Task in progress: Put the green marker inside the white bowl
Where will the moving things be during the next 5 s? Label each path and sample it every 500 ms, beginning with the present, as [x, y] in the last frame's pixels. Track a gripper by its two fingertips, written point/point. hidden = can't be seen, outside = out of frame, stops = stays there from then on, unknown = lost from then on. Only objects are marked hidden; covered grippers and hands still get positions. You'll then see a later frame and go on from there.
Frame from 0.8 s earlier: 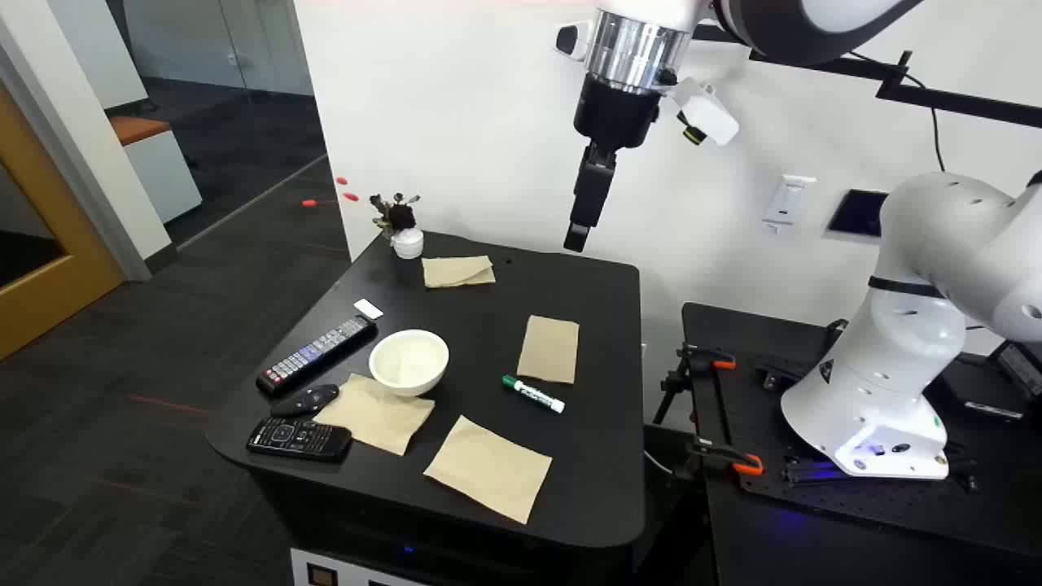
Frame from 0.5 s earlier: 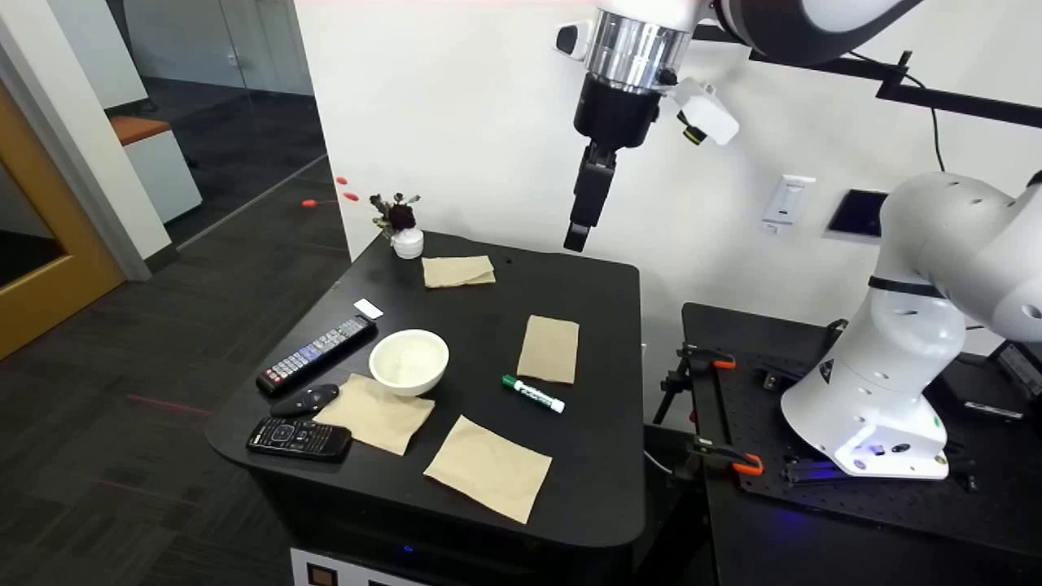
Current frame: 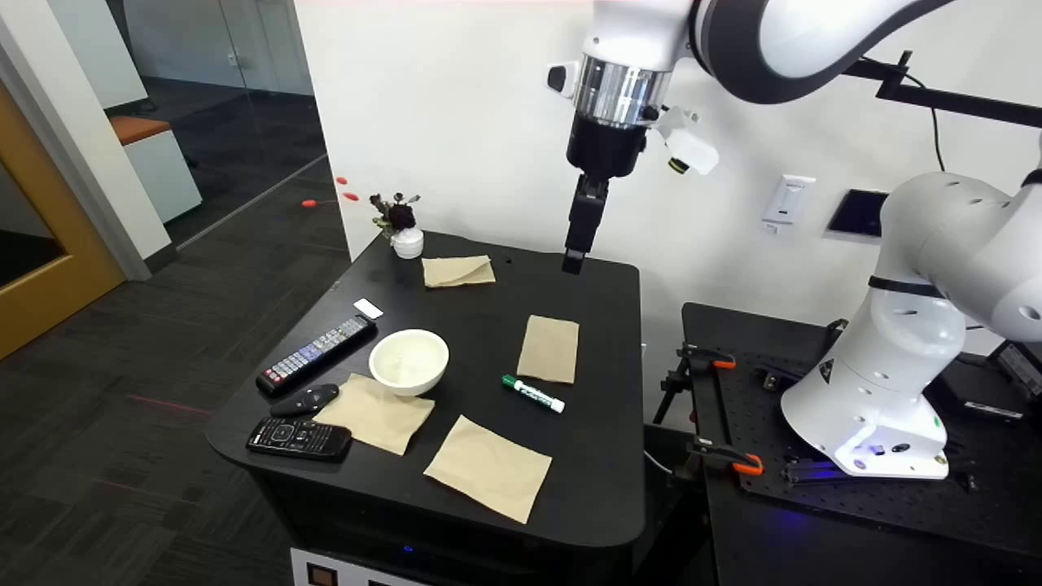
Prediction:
green marker: [532, 394] [532, 394] [532, 394] [532, 394] [532, 394] [530, 396] [512, 384] [486, 365] [460, 345] [439, 335] [419, 328]
gripper: [576, 234]/[570, 269] [572, 278]/[556, 311] [568, 323]/[547, 355] [558, 348]/[534, 378] [539, 369]/[510, 396] [521, 379]/[504, 393] [510, 376]/[503, 381] [485, 334]/[476, 338] [456, 315]/[446, 317] [430, 305]/[420, 305] [417, 295]/[406, 295]

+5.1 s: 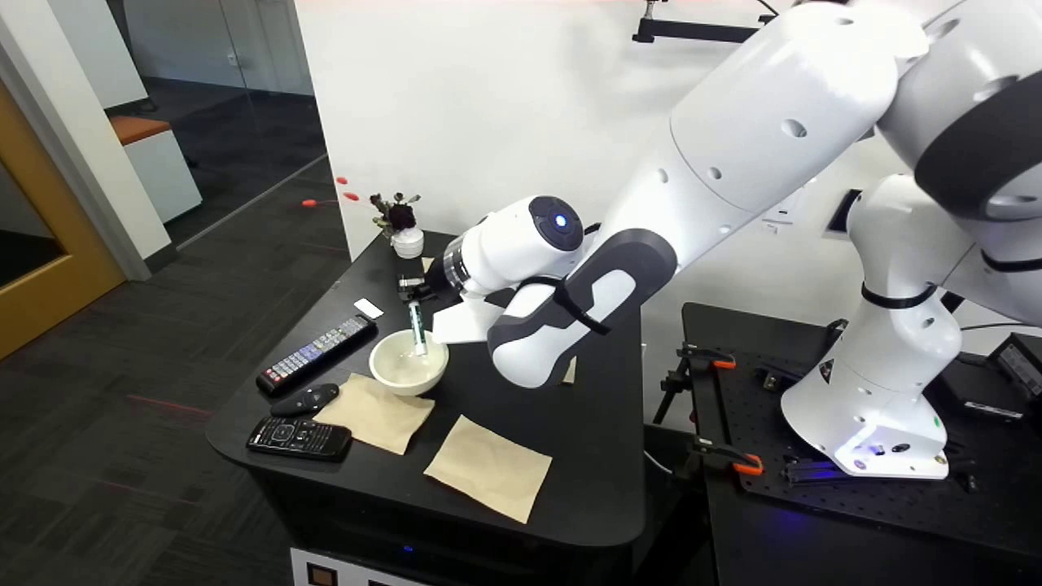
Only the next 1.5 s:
green marker: [417, 327] [411, 350] [403, 354] [397, 356]
gripper: [417, 296]/[407, 296] [420, 299]/[402, 300] [428, 291]/[384, 293] [429, 283]/[383, 283]

